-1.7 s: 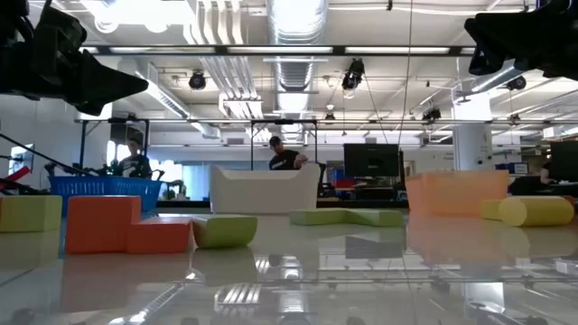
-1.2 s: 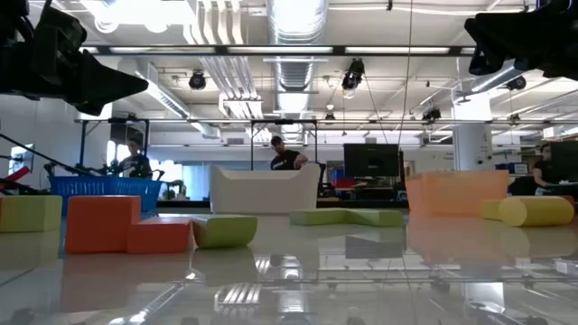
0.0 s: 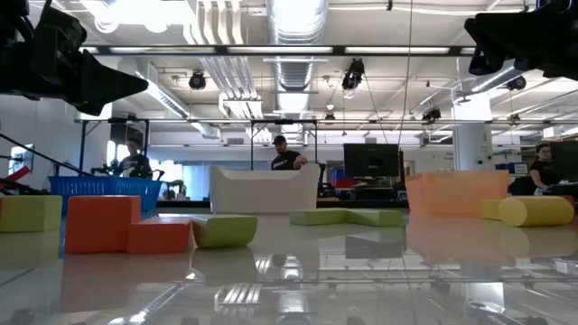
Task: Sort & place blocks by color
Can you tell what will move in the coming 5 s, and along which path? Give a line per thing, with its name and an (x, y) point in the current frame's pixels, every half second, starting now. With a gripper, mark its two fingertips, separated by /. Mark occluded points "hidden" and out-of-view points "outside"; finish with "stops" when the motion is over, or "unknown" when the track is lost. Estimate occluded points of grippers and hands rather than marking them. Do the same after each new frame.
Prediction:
flat green block: (374, 218) (374, 218) (374, 218) (374, 218) (374, 218) (374, 218) (374, 218) (374, 218) (372, 218) (370, 218) (374, 201)
robot's left gripper: (144, 93)/(144, 93) (145, 92)/(144, 92) (146, 68)/(146, 68) (144, 65)/(144, 65) (145, 51)/(145, 51) stops
robot's right gripper: (467, 43)/(460, 46) (471, 38)/(464, 44) (453, 36)/(449, 44) (429, 39)/(426, 46) (366, 37)/(367, 43) (338, 88)/(341, 93) (369, 134)/(374, 136) (370, 187)/(381, 187) (362, 212)/(385, 208) (359, 232)/(381, 227) (362, 227)/(374, 225)

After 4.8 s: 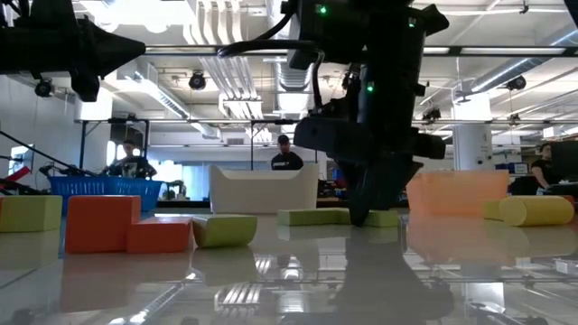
flat green block: (368, 218) (381, 175) (407, 133) hidden hidden hidden hidden hidden hidden hidden hidden
robot's left gripper: (146, 52)/(146, 52) (146, 53)/(146, 52) (146, 53)/(146, 52) (146, 53)/(146, 52) (146, 53)/(146, 52) (153, 67)/(153, 66) (178, 55)/(178, 55) (192, 64)/(192, 64) outside outside (14, 168)/outside
robot's right gripper: (363, 229)/(376, 226) (372, 184)/(383, 183) (396, 136)/(405, 133) (437, 172)/(447, 170) (434, 189)/(451, 187) (403, 140)/(416, 138) (364, 67)/(371, 68) (358, 46)/(360, 49) (356, 43)/(358, 44) stops

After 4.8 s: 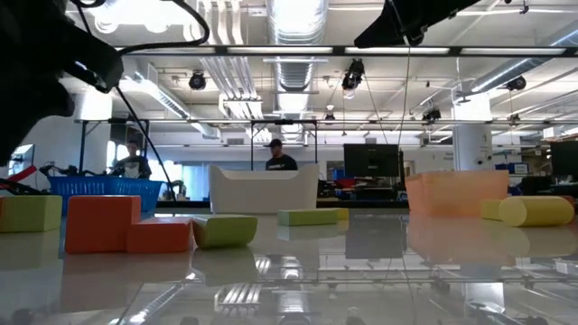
red block: (13, 212) (13, 212) (13, 212) (13, 212) (13, 212) (23, 193) (73, 97) (150, 57) (133, 127) hidden hidden
robot's left gripper: outside (8, 180)/outside (12, 190)/outside (14, 199)/outside (16, 209)/outside (12, 205)/outside (59, 108)/(31, 86) (157, 74)/(143, 53) (132, 137)/(127, 139) (113, 165)/(119, 171) (118, 176)/(122, 185)
robot's right gripper: (355, 43)/(357, 45) (355, 44)/(357, 45) (355, 44)/(357, 45) (355, 44)/(357, 45) (355, 44)/(357, 45) (355, 44)/(357, 45) (355, 44)/(357, 45) (359, 52)/(361, 53) stops

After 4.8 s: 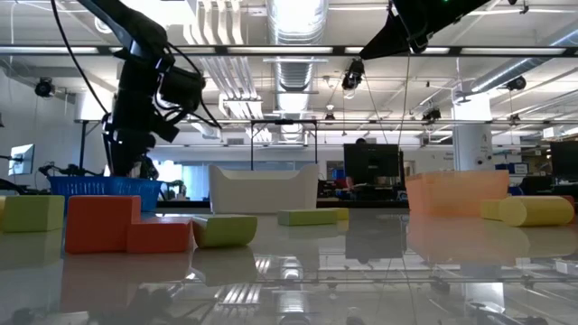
robot's left gripper: (113, 171)/(117, 179) (115, 177)/(119, 187) (117, 177)/(121, 187) (118, 177)/(122, 187) (119, 177)/(122, 187) (118, 175)/(122, 187) (160, 129)/(176, 129) (207, 61)/(212, 32) (199, 57)/(202, 27) (195, 51)/(196, 19) (194, 49)/(195, 17)
robot's right gripper: (361, 55)/(362, 56) (360, 54)/(362, 56) (360, 55)/(362, 57) (360, 55)/(362, 57) (360, 55)/(362, 57) (360, 55)/(362, 57) (361, 64)/(362, 67) (341, 70)/(341, 74) (327, 98)/(326, 100) (321, 153)/(312, 152) (331, 197)/(322, 194)

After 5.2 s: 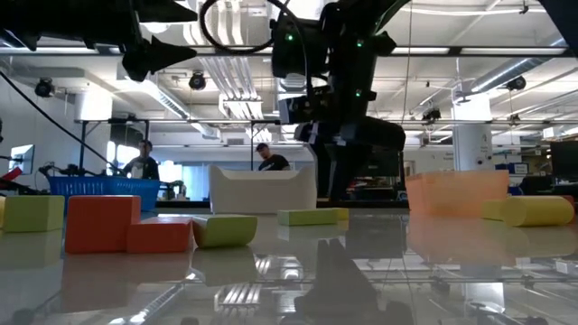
flat yellow block: (331, 214) (335, 215) (310, 193) (285, 170) (270, 157) hidden hidden hidden hidden hidden hidden
robot's left gripper: (194, 50)/(195, 18) (194, 51)/(196, 19) (194, 52)/(196, 20) (194, 48)/(196, 16) (194, 45)/(195, 12) (194, 46)/(195, 12) (197, 53)/(198, 19) (212, 73)/(215, 37) (204, 120)/(219, 87) (45, 170)/(48, 161) (52, 197)/(16, 204)
robot's right gripper: (332, 203)/(322, 199) (338, 223)/(327, 218) (338, 211)/(333, 209) (286, 140)/(286, 138) (272, 174)/(273, 172) (261, 184)/(264, 178) (288, 138)/(291, 137) (294, 68)/(295, 70) (300, 23)/(300, 26) (312, 22)/(312, 24) (312, 23)/(312, 25)

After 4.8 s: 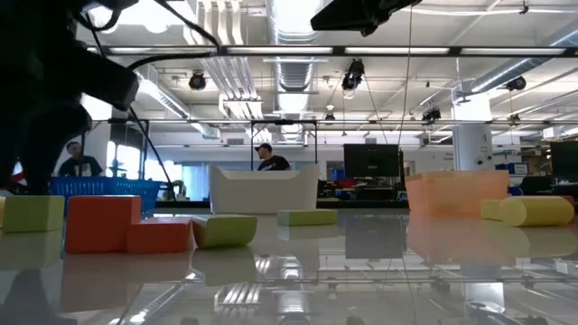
thick green block: (33, 213) (33, 213) (49, 212) (173, 103) (224, 46) (234, 22) (236, 14) (233, 13) (233, 11) (238, 19) (306, 96)
robot's left gripper: (37, 188)/(1, 185) (51, 205)/(15, 216) (48, 208)/(37, 212) (184, 122)/(187, 121) (217, 53)/(220, 44) (233, 27)/(238, 13) (233, 25)/(236, 7) (231, 26)/(233, 3) (231, 24)/(234, 1) (231, 30)/outside (216, 22)/outside
robot's right gripper: (312, 23)/(312, 25) (312, 24)/(312, 26) (313, 26)/(313, 28) (317, 47)/(317, 49) (315, 32)/(314, 33) (299, 25)/(299, 24) (260, 10)/(264, 7) (241, 22)/(243, 6) (230, 8)/outside (232, 16)/(233, 8) (301, 99)/(303, 93)

